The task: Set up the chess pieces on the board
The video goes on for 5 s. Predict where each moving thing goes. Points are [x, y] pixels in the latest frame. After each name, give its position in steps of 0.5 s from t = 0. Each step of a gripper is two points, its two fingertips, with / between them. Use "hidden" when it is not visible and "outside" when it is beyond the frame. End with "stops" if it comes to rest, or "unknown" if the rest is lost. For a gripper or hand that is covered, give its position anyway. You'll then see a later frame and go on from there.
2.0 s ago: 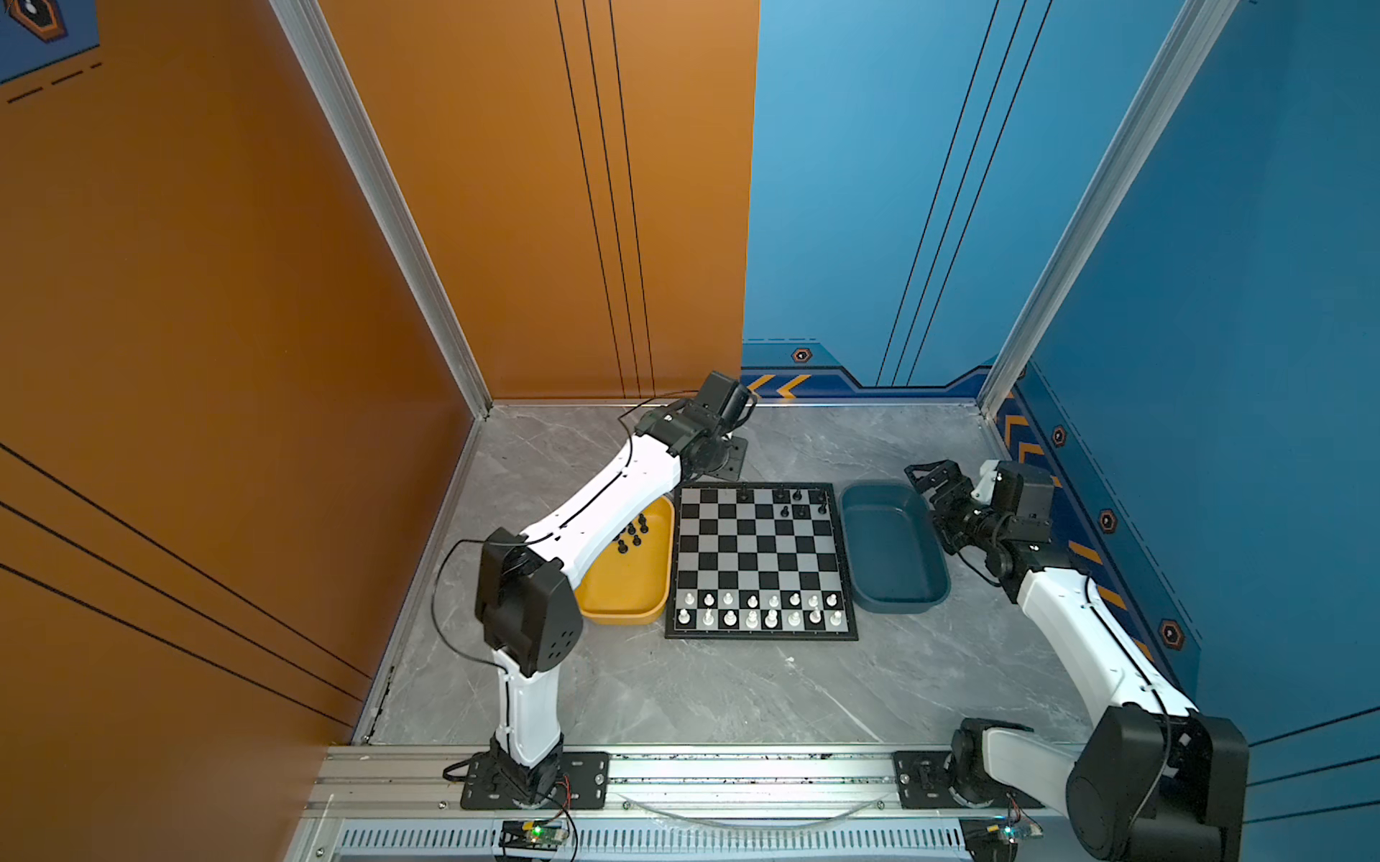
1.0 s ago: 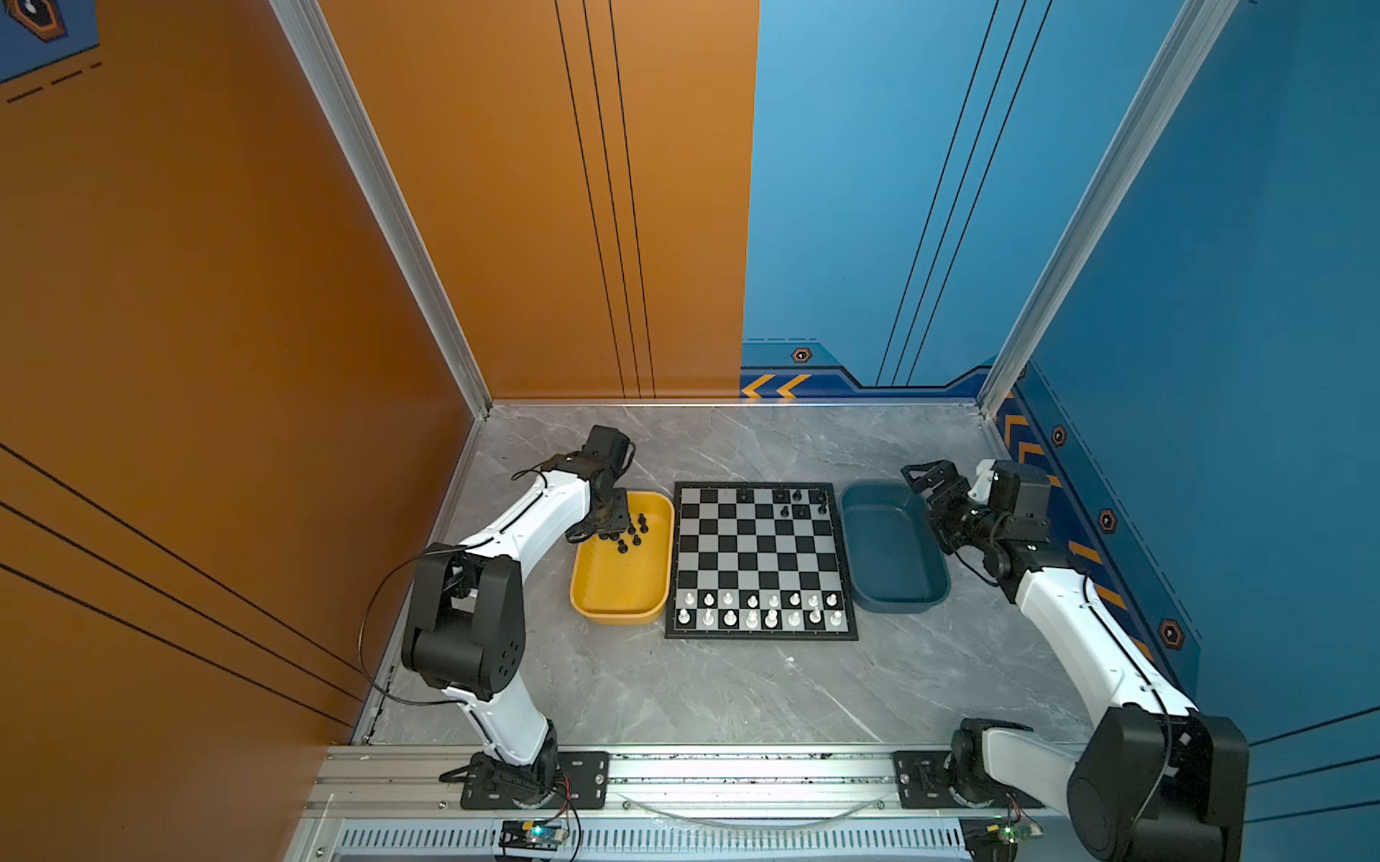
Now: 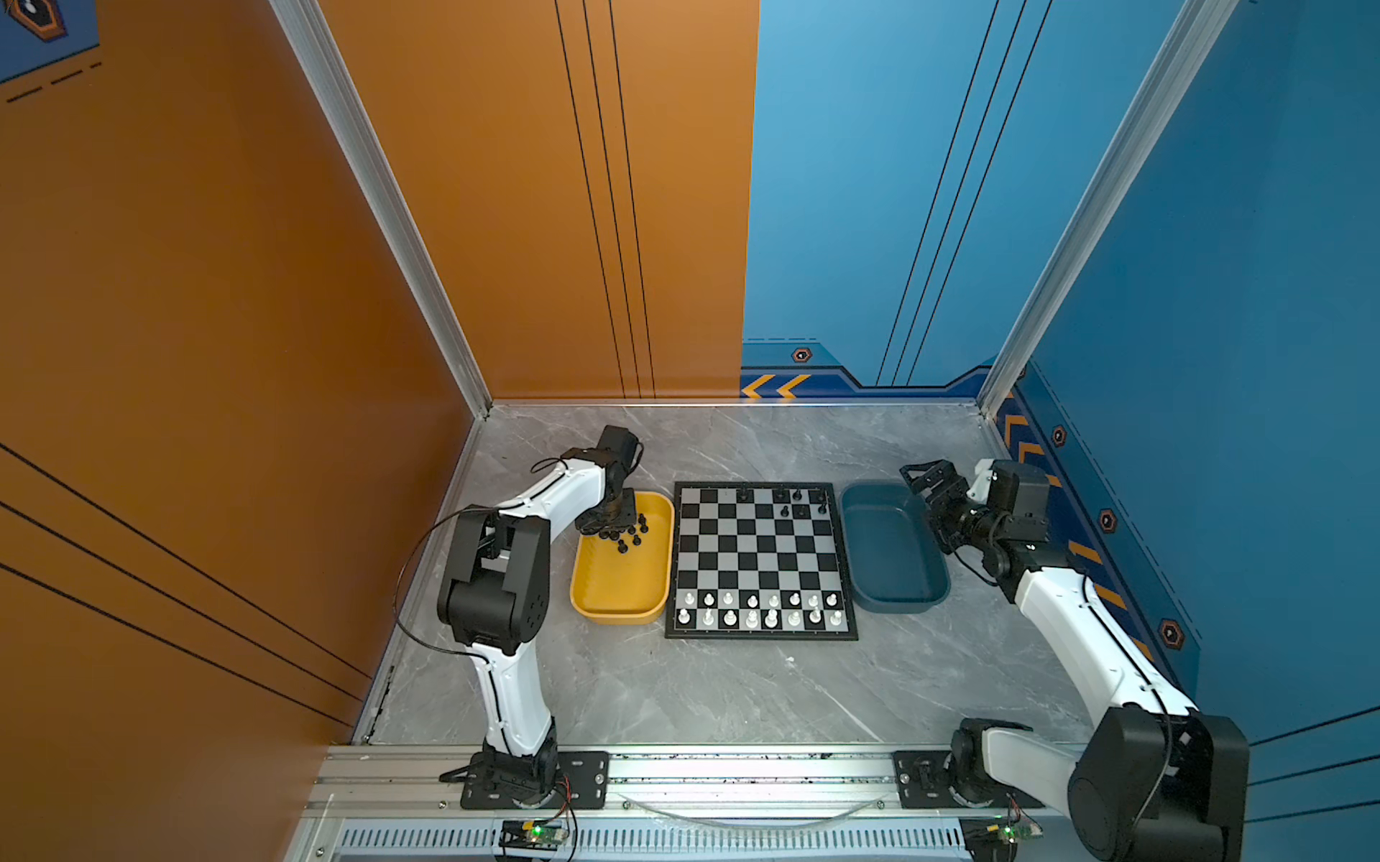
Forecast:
black chess piece: [604, 532] [604, 532] [604, 532] [603, 530] [602, 524] hidden hidden hidden [761, 492] stops
robot's left gripper: [598, 526]/[616, 525] [597, 524]/[611, 522] [601, 523]/[608, 523] [602, 523]/[607, 523] [609, 500]/[614, 499] [673, 464]/[678, 464] [754, 470]/[759, 471] [769, 489]/[775, 490] stops

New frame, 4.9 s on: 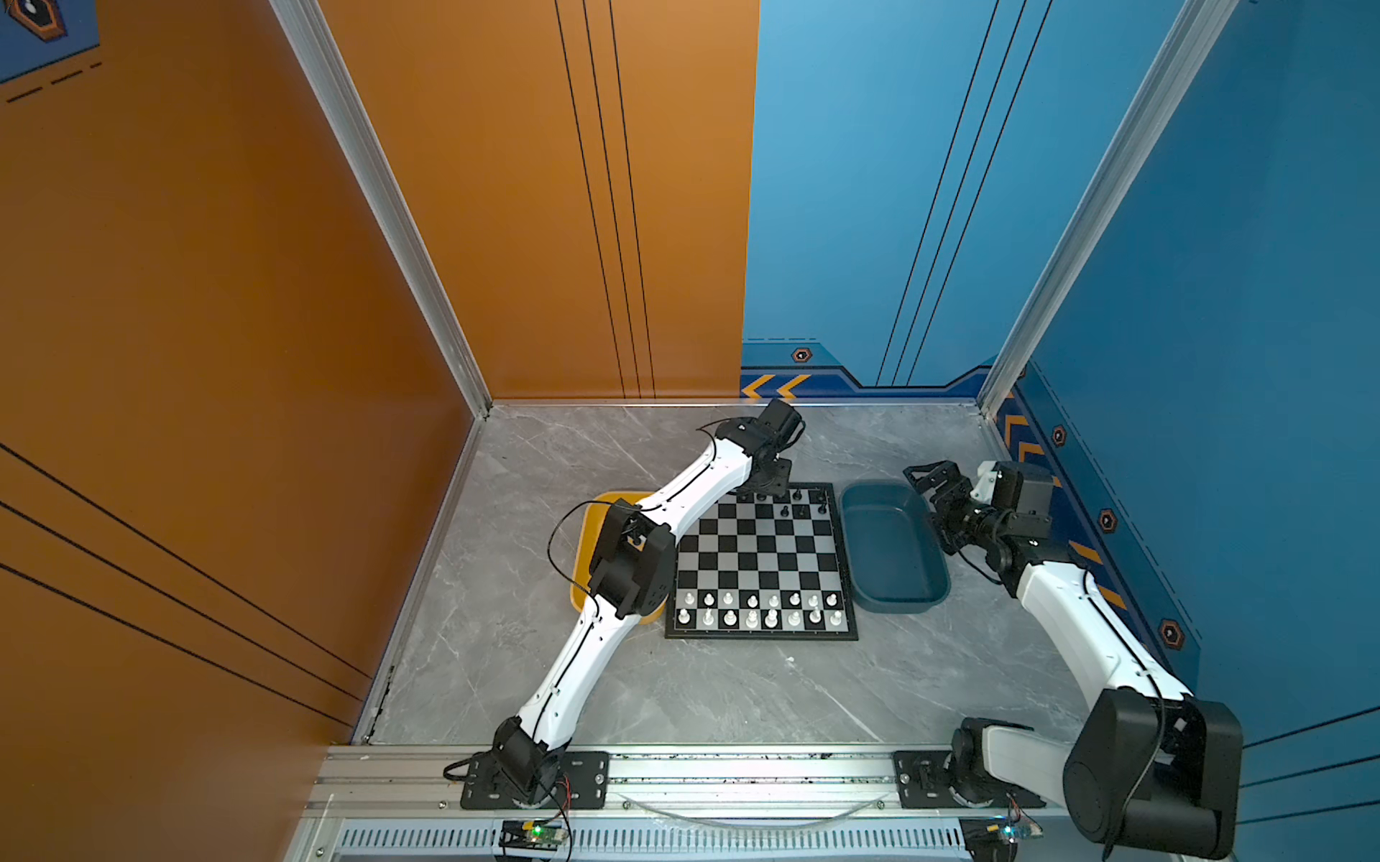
robot's left gripper: [763, 485]/[769, 486] [761, 486]/[771, 488] [757, 488]/[774, 492] [755, 486]/[774, 491] [748, 450]/[769, 455] [652, 463]/[675, 465] [609, 524]/[627, 523] [612, 535]/[626, 534] [611, 544]/[623, 543] stops

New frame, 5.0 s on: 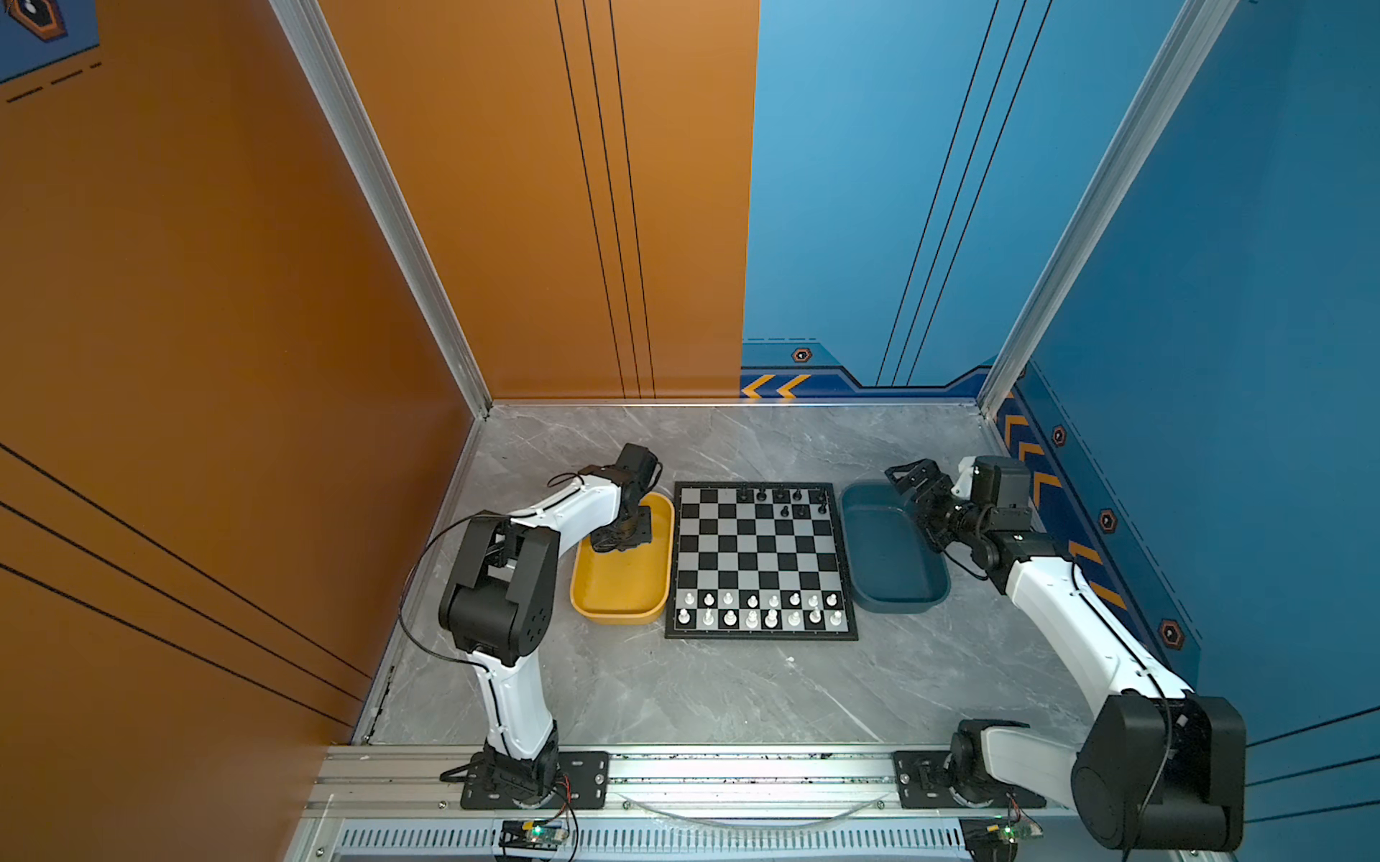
black chess piece: [621, 547] hidden hidden [690, 494] stops
robot's left gripper: [621, 542]/[625, 542] [645, 486]/[649, 486] [695, 481]/[699, 481] [697, 489]/[701, 489] [692, 487]/[696, 488] [690, 493]/[694, 493] [686, 497]/[698, 497] [683, 495]/[701, 496] [656, 454]/[678, 455] [599, 503]/[621, 501] [614, 509]/[635, 507]

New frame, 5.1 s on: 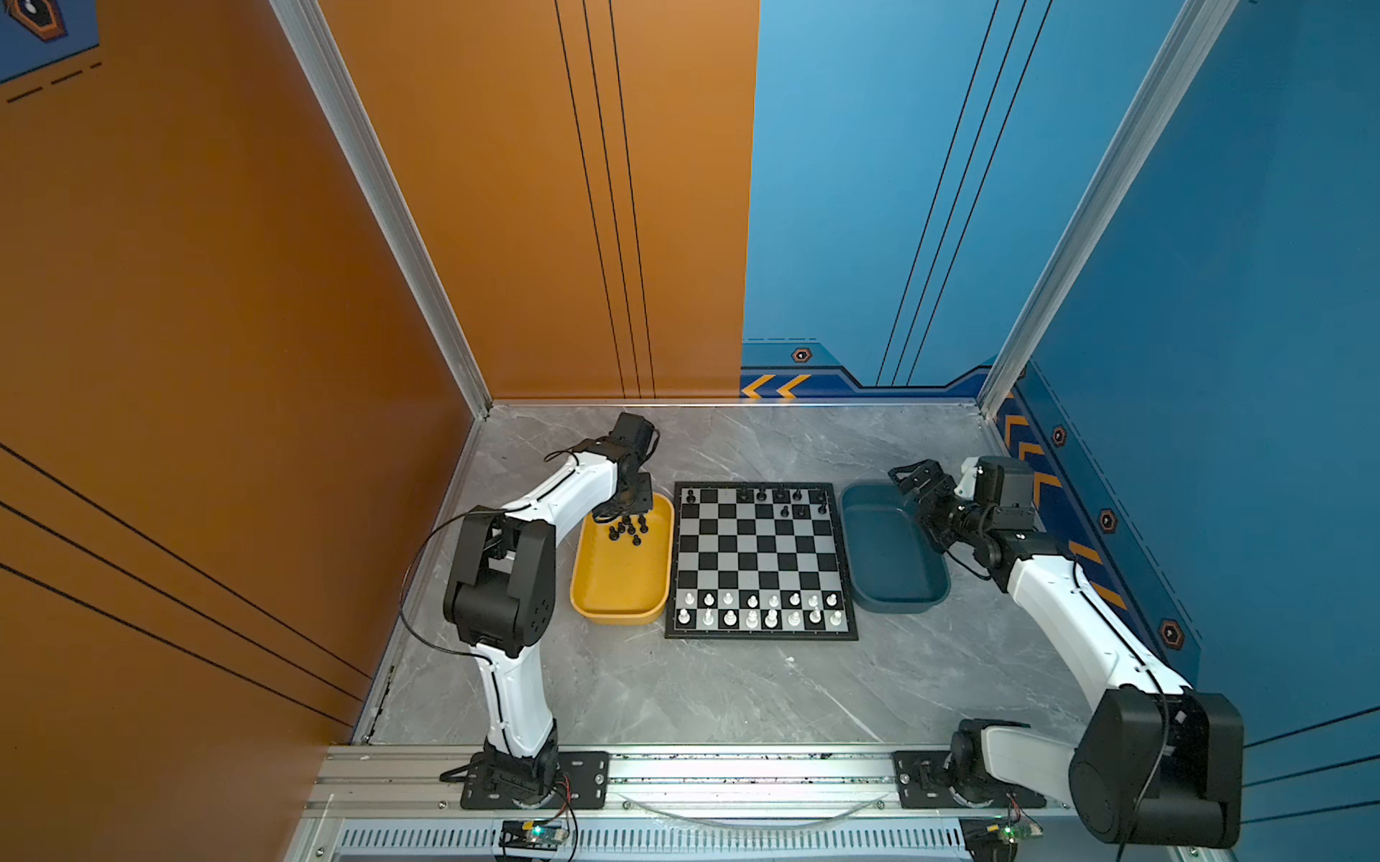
black chess piece: [625, 517] [625, 517] [625, 517] [625, 517] [625, 517] [625, 517] hidden hidden hidden hidden [709, 493]
robot's left gripper: [616, 508]/[636, 506] [621, 509]/[638, 508] [622, 514]/[636, 513] [622, 518]/[633, 517] [625, 517]/[632, 516] [627, 514]/[631, 513] [630, 505]/[633, 505] [684, 461]/[687, 461] [717, 483]/[720, 484] stops

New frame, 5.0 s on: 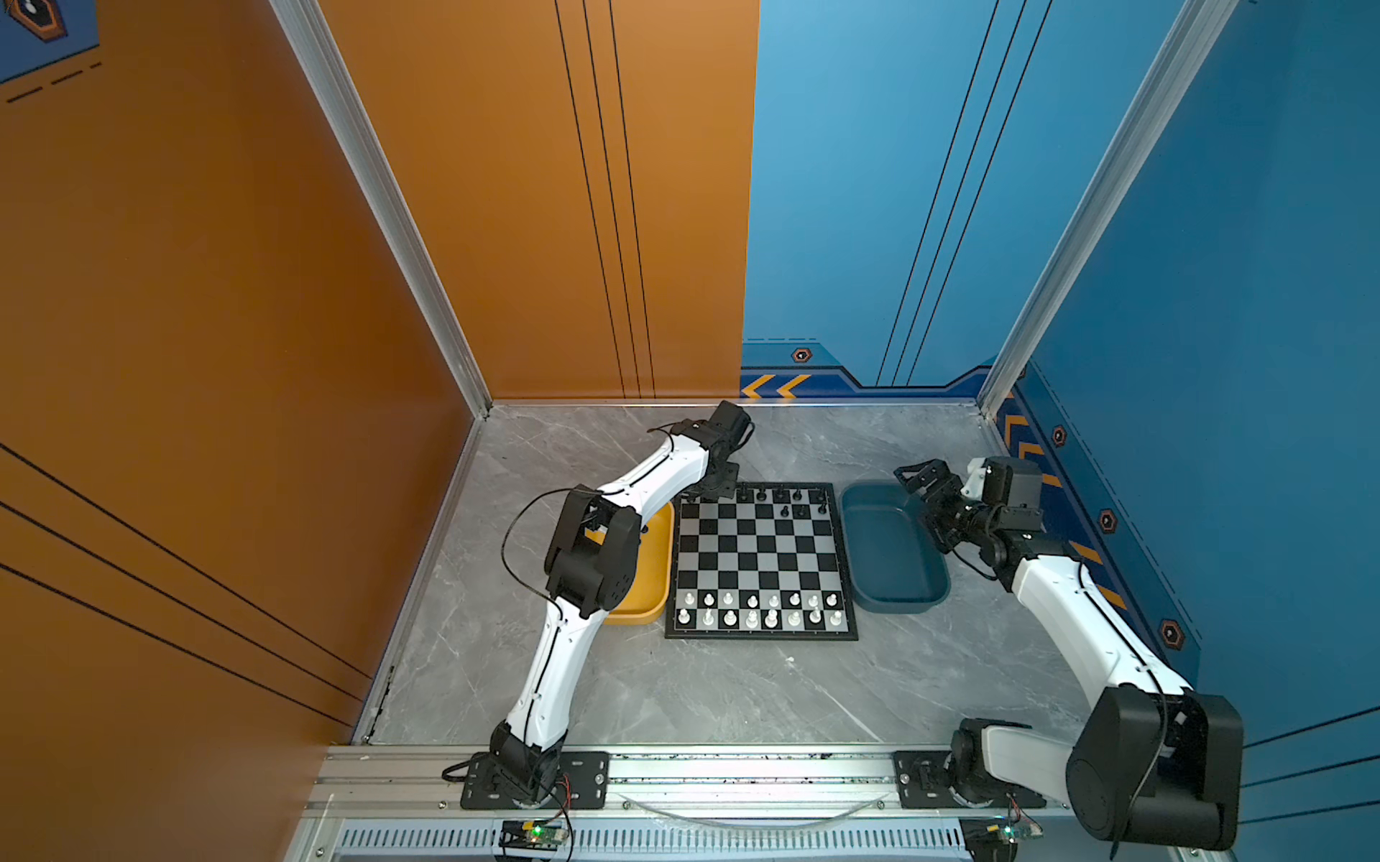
robot's left gripper: [708, 489]/[711, 490] [708, 490]/[711, 490] [706, 491]/[713, 492] [701, 490]/[718, 493] [690, 453]/[712, 456] [601, 496]/[625, 495] [594, 518]/[617, 514] [604, 527]/[621, 524] [610, 530]/[619, 529] [613, 531]/[617, 530] [635, 489]/[639, 488]

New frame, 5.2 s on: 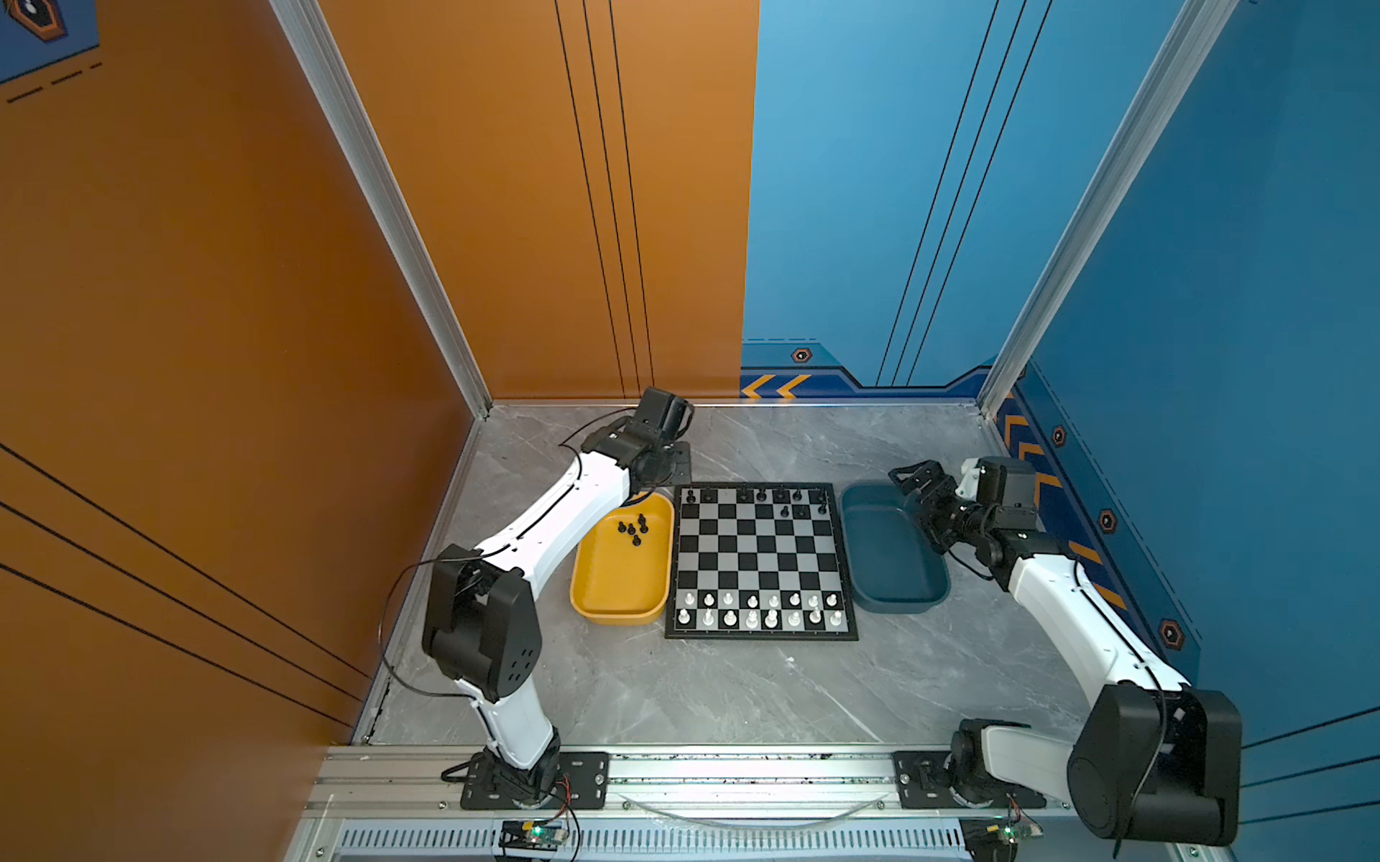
robot's left gripper: [668, 469]/[672, 469] [727, 478]/[731, 478] [731, 482]/[735, 482] [728, 490]/[732, 491] [729, 491]/[732, 492] [726, 491]/[733, 493] [720, 494]/[737, 497] [720, 490]/[737, 493] [712, 450]/[731, 453] [610, 472]/[631, 471] [600, 510]/[618, 507]

